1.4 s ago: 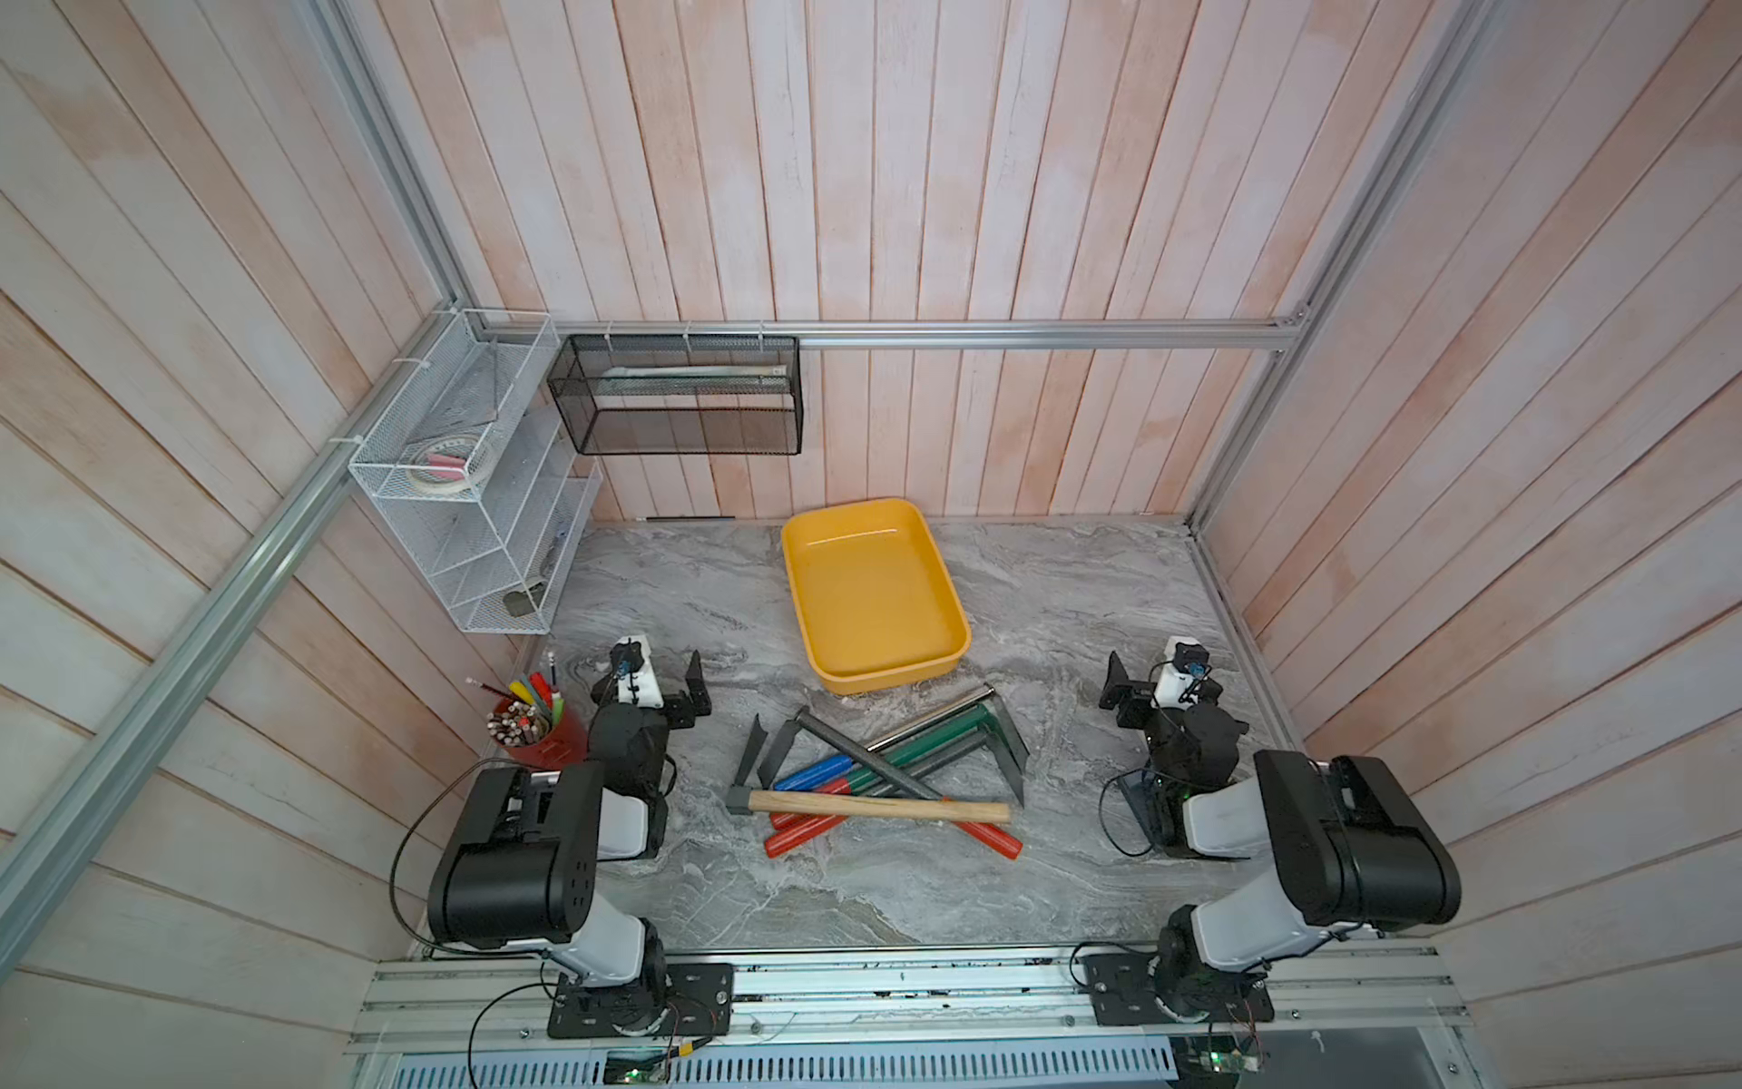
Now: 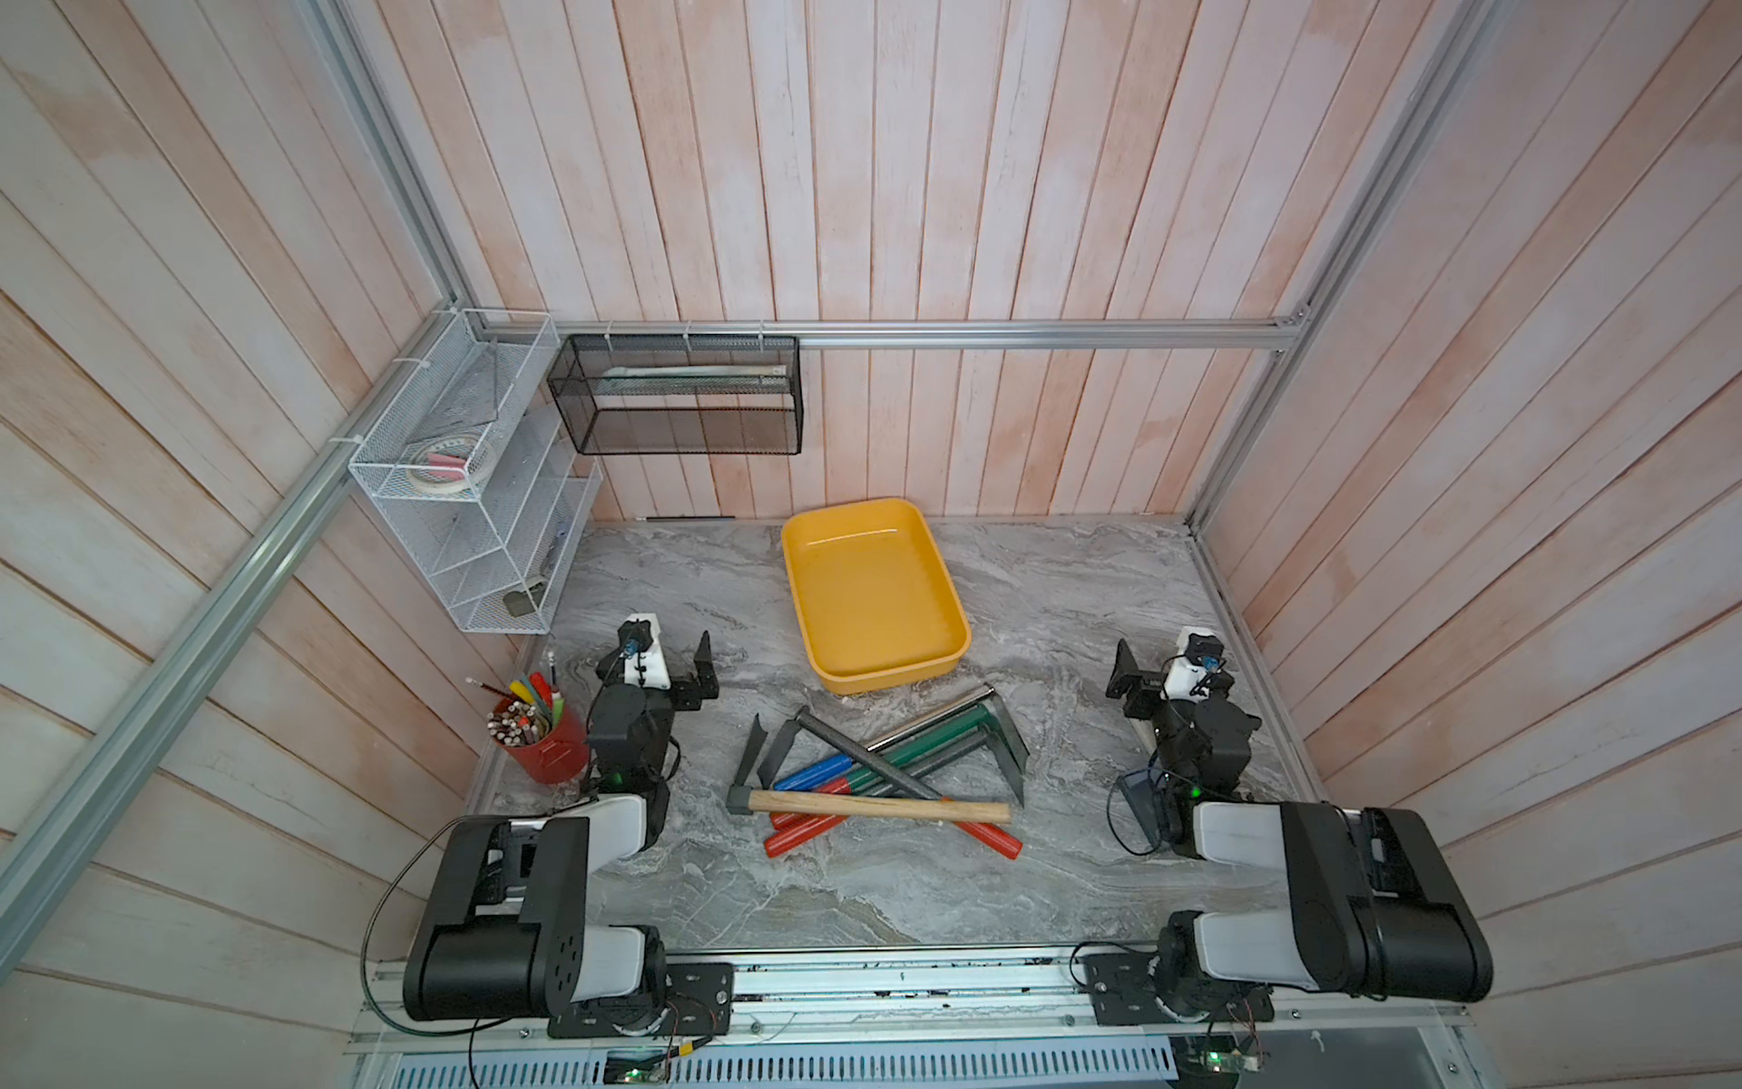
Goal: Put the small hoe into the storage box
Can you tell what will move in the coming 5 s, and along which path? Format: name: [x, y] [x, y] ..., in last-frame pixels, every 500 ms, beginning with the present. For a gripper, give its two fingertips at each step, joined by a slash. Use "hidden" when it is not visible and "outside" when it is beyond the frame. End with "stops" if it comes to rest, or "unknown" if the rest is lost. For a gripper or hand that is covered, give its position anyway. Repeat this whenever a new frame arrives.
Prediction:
robot's left gripper: [638, 638]/[706, 636] [661, 612]/[728, 608] [704, 655]/[769, 644] [710, 671]/[772, 651] [710, 677]/[766, 653] [708, 684]/[761, 658] [693, 683]/[743, 653] stops
robot's right gripper: [1120, 644]/[1189, 651] [1097, 620]/[1165, 629] [1056, 635]/[1120, 641] [1024, 633]/[1088, 631] [945, 662]/[1002, 641] [888, 728]/[929, 688] [880, 769]/[908, 722] [862, 812]/[881, 765] [865, 830]/[881, 786] [873, 842]/[890, 802] [877, 851]/[892, 814]

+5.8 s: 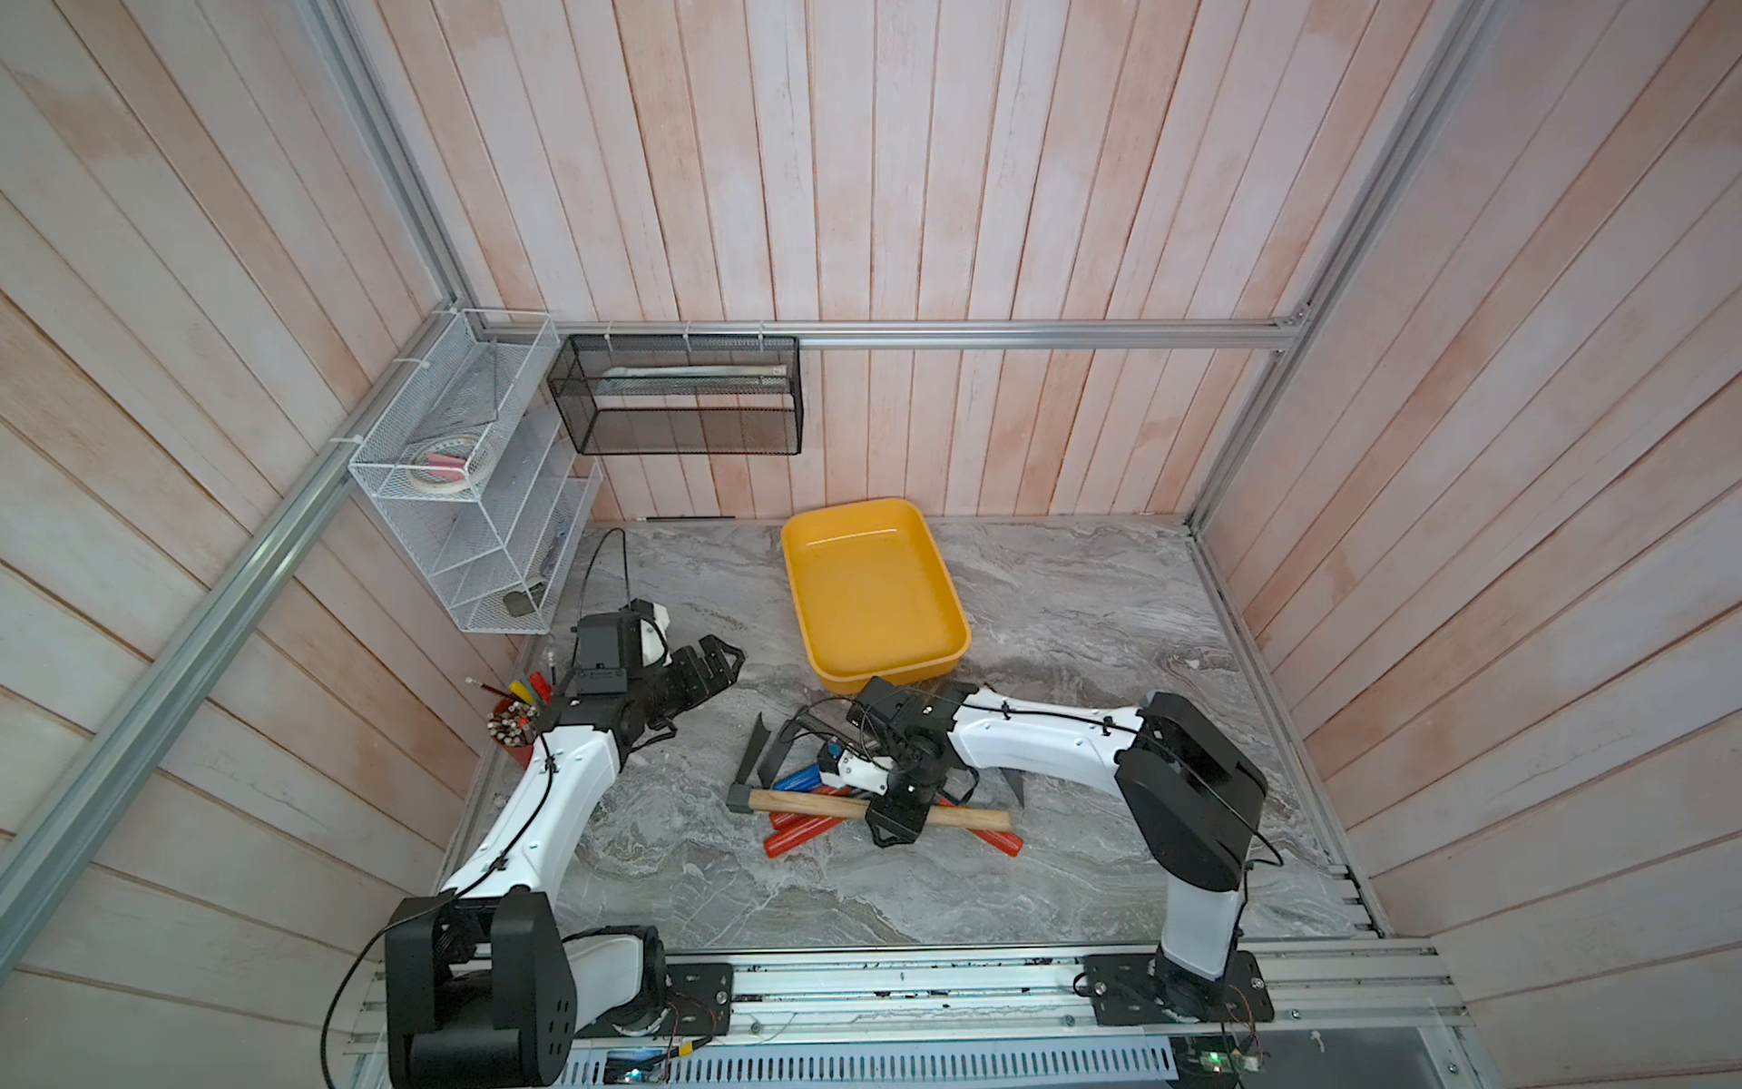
wooden-handled small hoe: [852, 800] [853, 794] [854, 788] [851, 767] [846, 736] [850, 695] [856, 651] [860, 619] [862, 591] stops
robot's left gripper: [693, 688]/[743, 657] [693, 688]/[742, 657] [693, 690]/[742, 658] [710, 690]/[750, 652] [715, 692]/[750, 650] [719, 687]/[752, 644] [722, 662]/[757, 624] [719, 656]/[757, 623] [714, 654]/[754, 623] [715, 660]/[755, 629] [721, 673]/[760, 640]
robot's right gripper: [877, 847]/[888, 821] [878, 838]/[883, 824] [878, 834]/[884, 819] [864, 809]/[871, 794] [852, 785]/[861, 772] [856, 733]/[868, 722] [852, 694]/[866, 685] [850, 653]/[865, 648] [844, 632]/[858, 629] stops

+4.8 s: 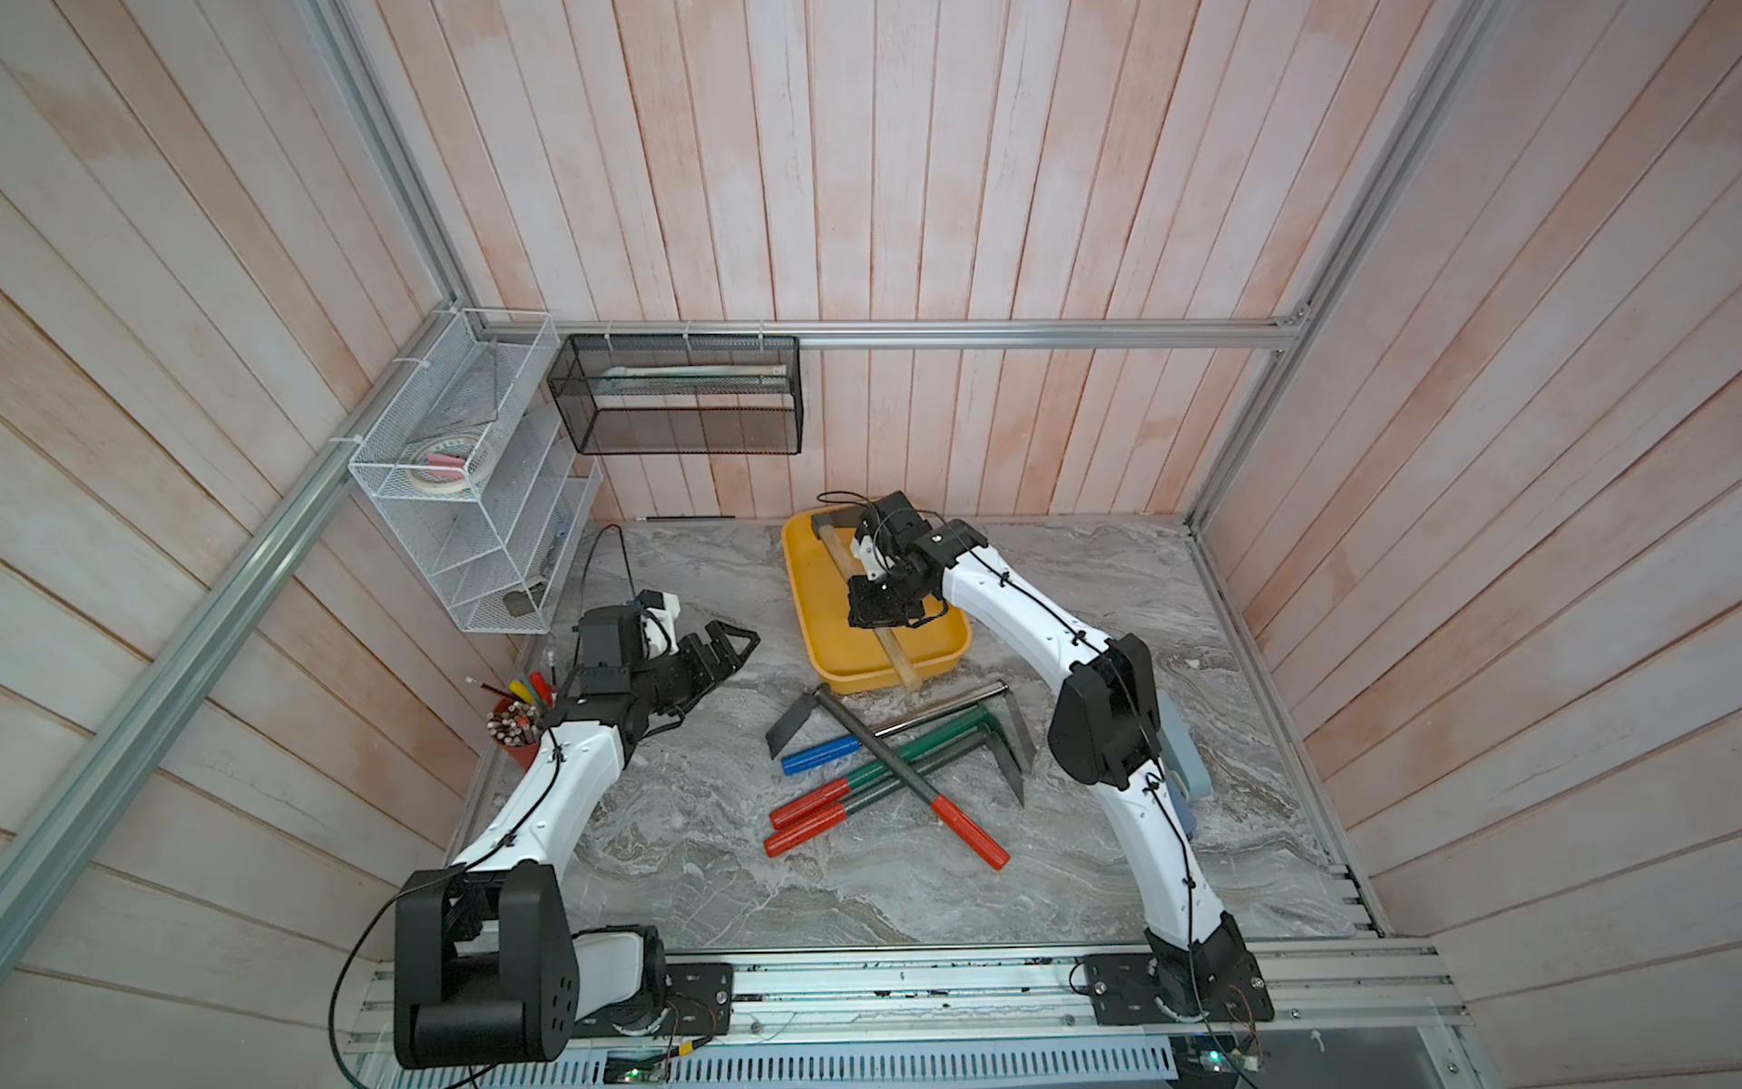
robot's right gripper: [846, 623]/[860, 622] [841, 632]/[855, 632] [831, 626]/[844, 626] [830, 631]/[843, 631] [829, 628]/[842, 628] [825, 627]/[838, 628] [824, 627]/[837, 628] [815, 614]/[832, 615] [814, 613]/[835, 614] [818, 611]/[850, 605] [828, 604]/[883, 591]

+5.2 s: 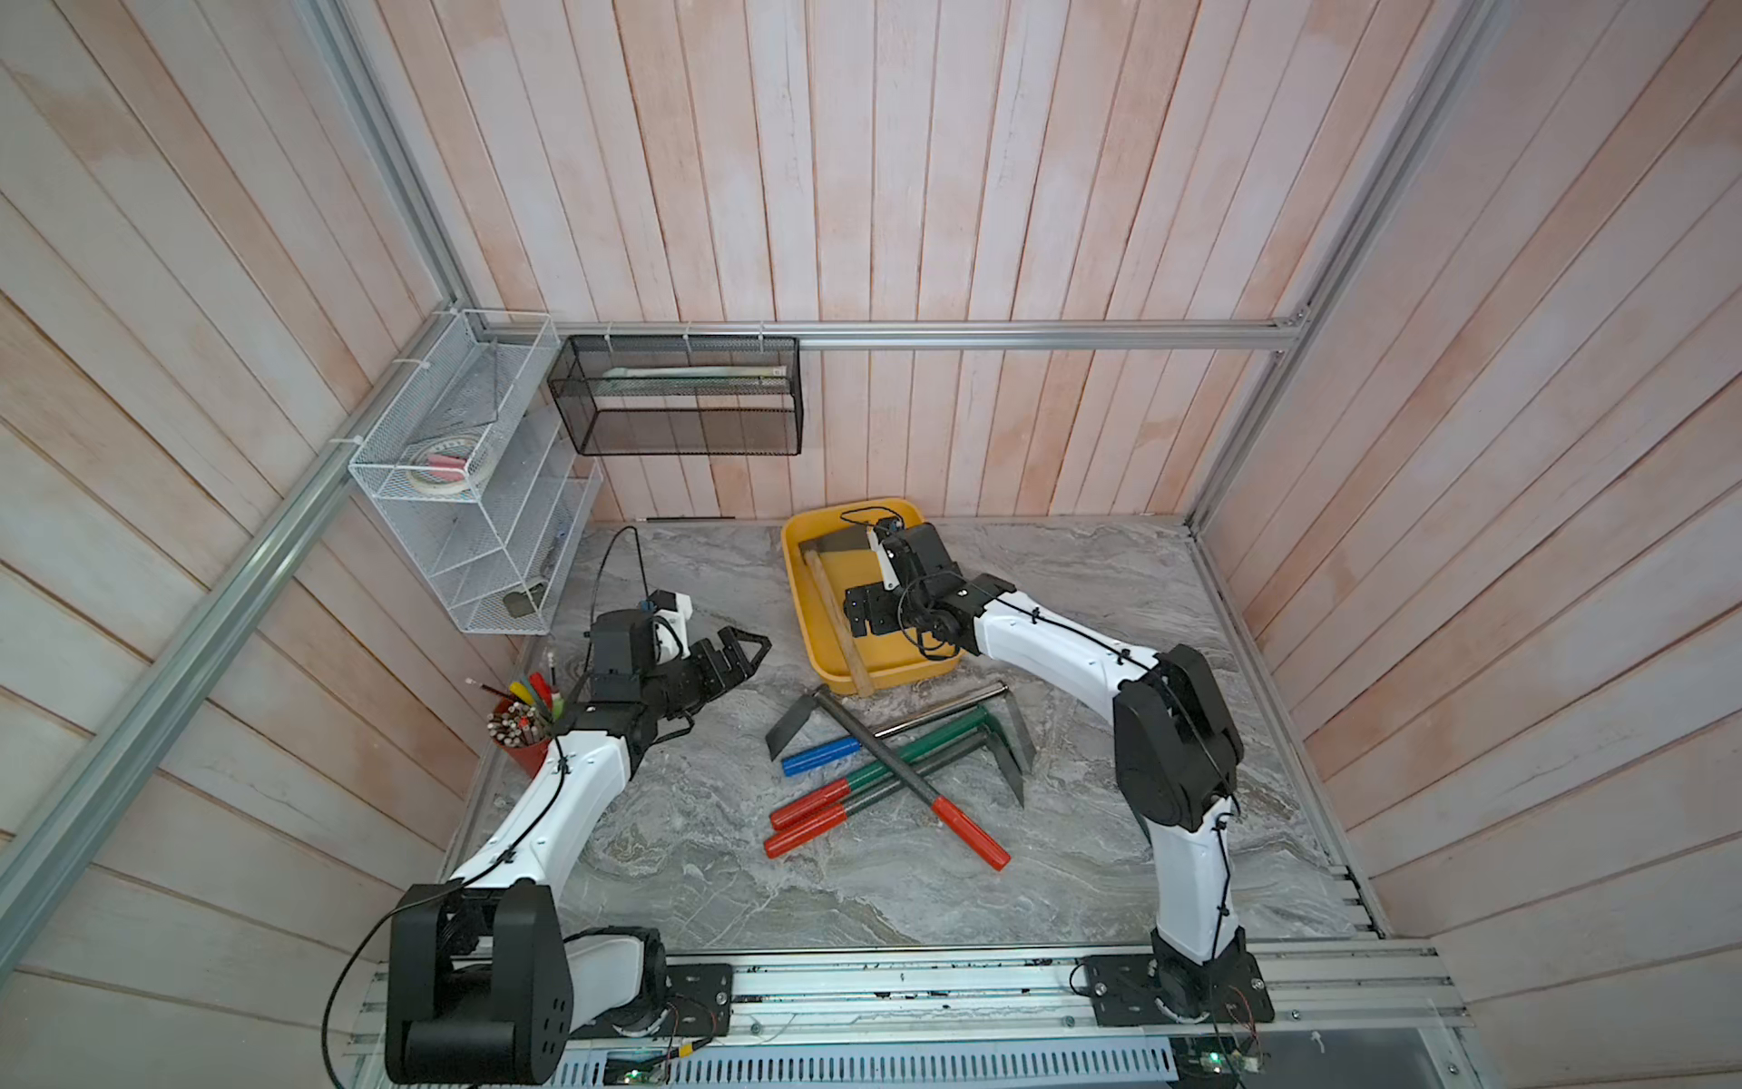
robot's left gripper: [728, 672]/[769, 643] [736, 673]/[780, 648] [748, 681]/[793, 657] [773, 716]/[824, 691] [765, 736]/[818, 711] [768, 749]/[821, 730] [768, 757]/[821, 735] [780, 772]/[836, 750] [786, 777]/[843, 755] [794, 764]/[848, 740] [799, 760]/[853, 736]
robot's right gripper: [842, 608]/[898, 594] [854, 619]/[909, 600] [895, 699]/[947, 678] [934, 759]/[982, 737] [932, 789]/[977, 770] [932, 792]/[977, 775] [936, 807]/[980, 789] [931, 818]/[972, 799] [923, 815]/[959, 797] [924, 830]/[955, 813] [928, 831]/[948, 819]

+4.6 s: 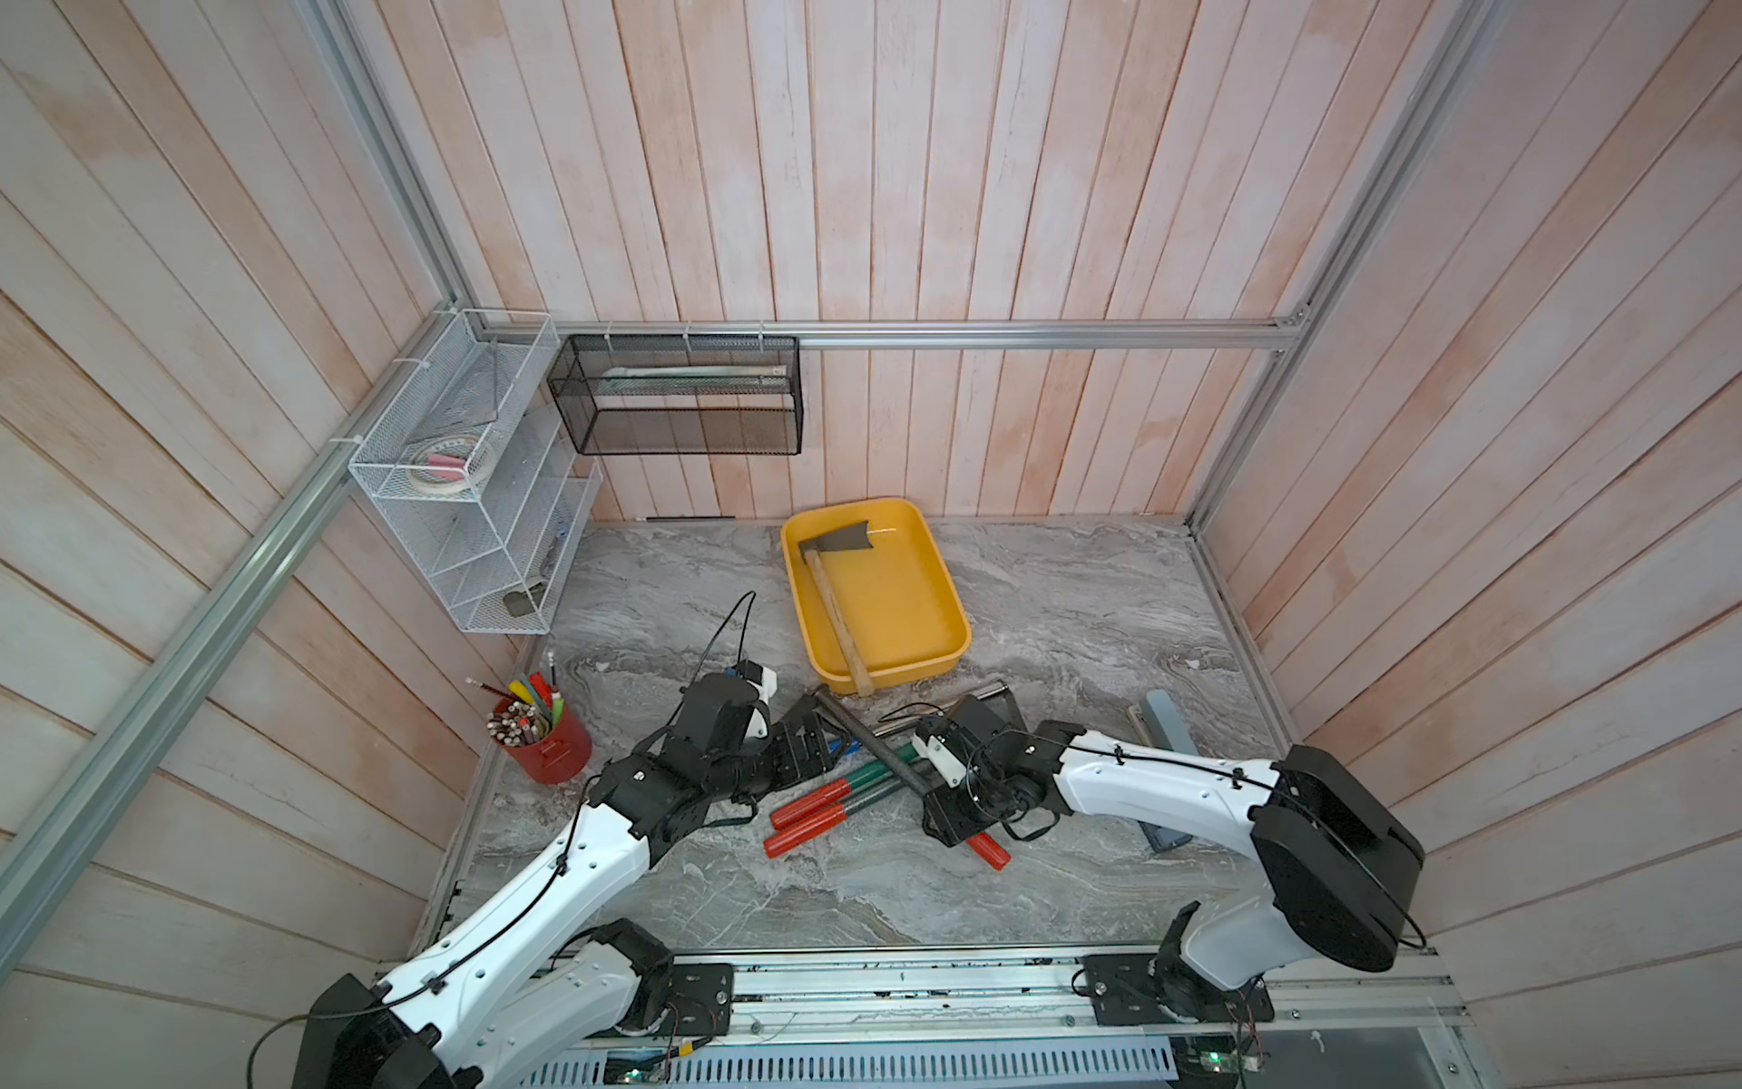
dark hoe with red grip: [887, 768] [887, 770] [885, 770] [879, 773] [874, 768] [866, 751] [870, 707] [874, 663] [878, 628] [879, 609] [879, 593]
robot's left gripper: [795, 764]/[849, 740] [799, 759]/[853, 735] [800, 758]/[853, 734] [798, 757]/[851, 733] [783, 755]/[837, 729] [765, 751]/[819, 723] [754, 739]/[809, 711] stops
robot's right gripper: [925, 831]/[954, 815] [927, 828]/[945, 818] [923, 829]/[938, 820] [914, 830]/[929, 821] [902, 814]/[916, 806] [896, 794]/[911, 786] [891, 765]/[906, 757] [901, 721]/[917, 714] [917, 680]/[933, 675] [921, 667]/[937, 663] [918, 652]/[934, 650]

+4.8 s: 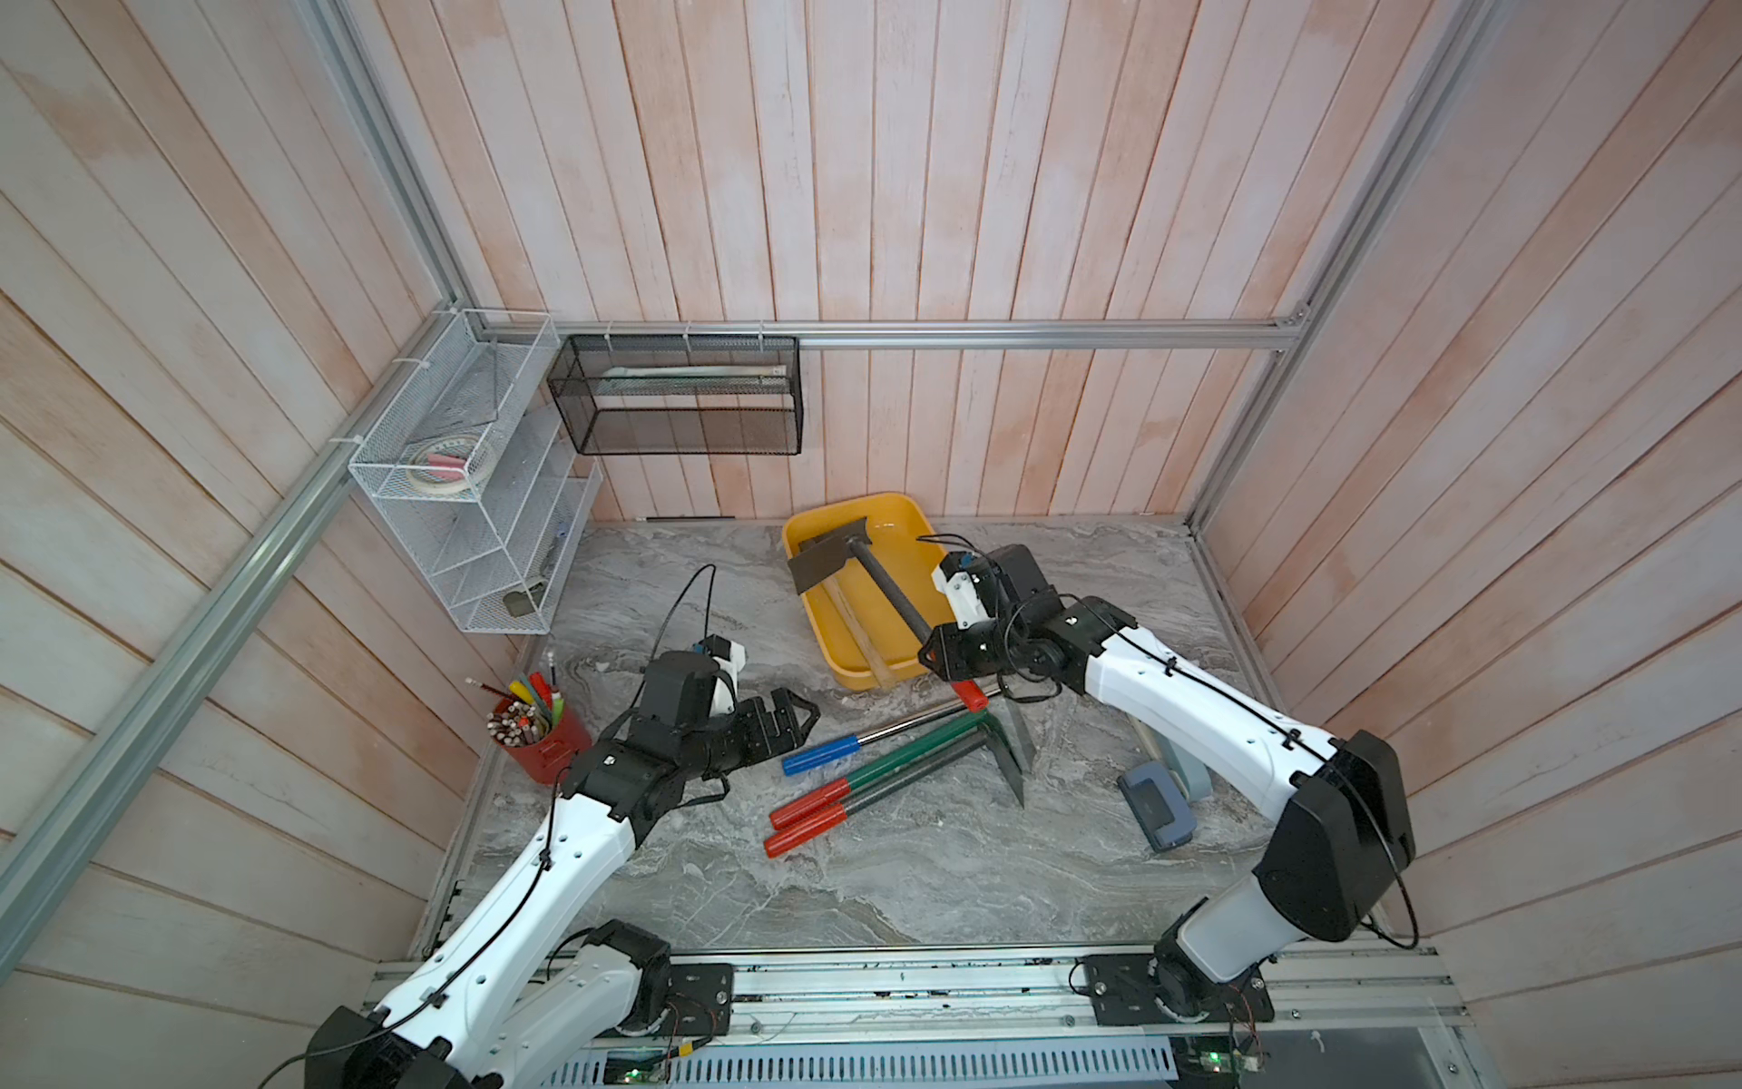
dark hoe with red grip: [879, 599] [879, 583] [879, 568] [879, 555] [879, 553] [879, 555] [880, 564] [883, 571] [887, 576] stops
robot's right gripper: [918, 657]/[934, 654] [917, 649]/[933, 648] [907, 618]/[923, 618] [898, 607]/[914, 608] [897, 605]/[912, 607] [895, 607]/[911, 609] [897, 616]/[913, 618] [898, 618]/[913, 620] [905, 621]/[921, 623] stops

